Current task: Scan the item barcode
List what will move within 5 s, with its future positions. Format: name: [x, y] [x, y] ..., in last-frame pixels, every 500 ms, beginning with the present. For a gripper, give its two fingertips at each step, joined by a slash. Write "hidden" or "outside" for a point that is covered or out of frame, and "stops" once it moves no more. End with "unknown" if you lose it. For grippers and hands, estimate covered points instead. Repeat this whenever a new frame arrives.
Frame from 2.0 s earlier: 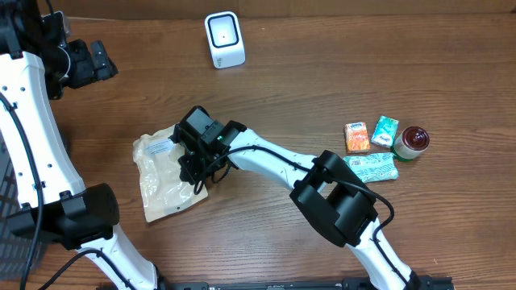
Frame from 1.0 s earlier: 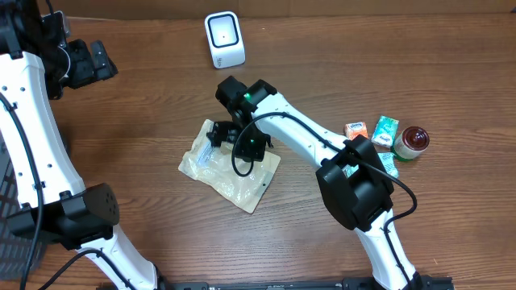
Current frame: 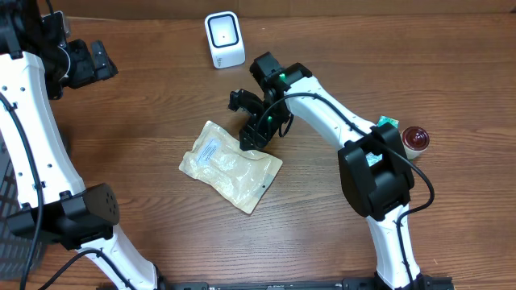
beige and brown snack pouch: [231, 167] [228, 168] [227, 169] [228, 168] [229, 168] [229, 168] [229, 168] [229, 168] [229, 167] [239, 161] [267, 147]
robot's left gripper: [66, 89]/[112, 72] [66, 89]/[112, 72] [64, 81]/[109, 64] [78, 81]/[108, 67] [140, 69]/[140, 69] [197, 119]/[198, 119] [184, 145]/[184, 144] [189, 167]/[189, 167] [192, 176]/[192, 176] [195, 174]/[195, 174] [181, 159]/[181, 158]
robot's right gripper: [244, 149]/[254, 133] [236, 158]/[240, 150] [235, 154]/[235, 154] [236, 152]/[236, 152] [252, 115]/[252, 115] [253, 115]/[256, 112] [250, 124]/[257, 119] [236, 145]/[244, 138] [227, 159]/[238, 148] [228, 156]/[228, 156] [256, 145]/[256, 145]

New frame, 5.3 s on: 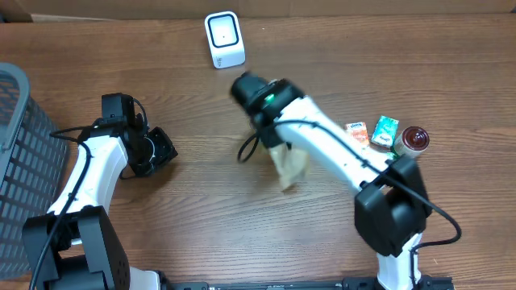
beige and brown snack pouch: [283, 139] [268, 141] [271, 157] [272, 161] [272, 161] [273, 165] [272, 171] [258, 178] [254, 180] [251, 182] [255, 159]
robot's left gripper: [172, 157]/[172, 156] [170, 157]/[170, 157] [168, 157]/[169, 157] [197, 155]/[199, 155] [235, 141]/[235, 141] [242, 140]/[242, 140] [243, 142]/[243, 142] [241, 142]/[241, 142] [240, 143]/[241, 143] [237, 143]/[237, 143] [176, 132]/[176, 132]
robot's right gripper: [291, 132]/[292, 132] [273, 141]/[282, 134] [241, 169]/[258, 155] [292, 125]/[318, 122] [291, 151]/[309, 149] [287, 161]/[303, 159] [280, 165]/[296, 166] [270, 163]/[275, 164] [252, 176]/[263, 180] [260, 178]/[260, 178] [264, 148]/[264, 148]

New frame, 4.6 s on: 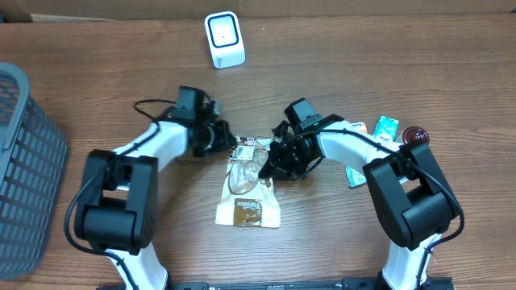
beige and brown snack pouch: [250, 182] [257, 153] [255, 125] [261, 72] [271, 31] [262, 26] [254, 28] [249, 37] [321, 73] [356, 117] [361, 133]
robot's left gripper: [230, 143]/[230, 143] [167, 131]/[168, 131] [136, 148]/[155, 136] [125, 153]/[158, 133] stops
robot's right gripper: [263, 177]/[263, 177] [264, 145]/[264, 145] [260, 131]/[260, 131] [263, 74]/[263, 74] [265, 12]/[265, 12] [249, 29]/[249, 29] [250, 27]/[250, 27] [247, 33]/[247, 33] [325, 59]/[325, 59] [367, 114]/[367, 114] [381, 122]/[405, 129]

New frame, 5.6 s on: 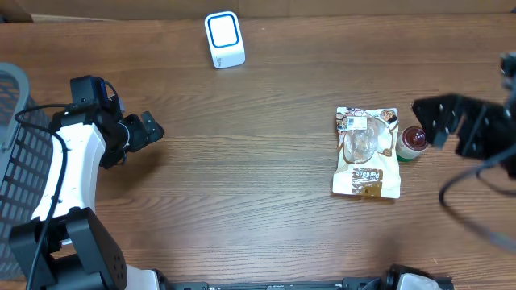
robot's left gripper: [125, 153]/[158, 133] [125, 153]/[158, 133] [125, 153]/[158, 134] [125, 153]/[158, 133] [125, 153]/[158, 134] [125, 153]/[158, 134] [125, 153]/[158, 134] [123, 150]/[158, 130] [109, 151]/[151, 135] [115, 156]/[160, 152] [127, 170]/[171, 169]
robot's right gripper: [417, 109]/[466, 114] [437, 167]/[500, 171] [431, 127]/[495, 124] [369, 154]/[414, 145] [358, 166]/[400, 156] [355, 168]/[396, 159] stops

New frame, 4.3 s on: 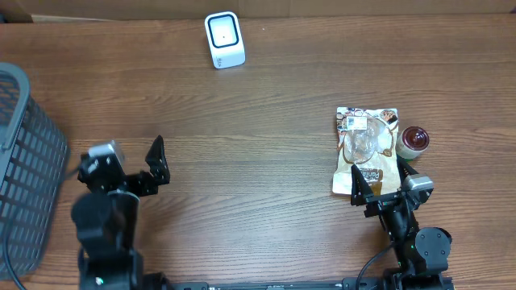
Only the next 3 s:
robot's left gripper: [109, 148]/[154, 141] [126, 166]/[171, 165] stops

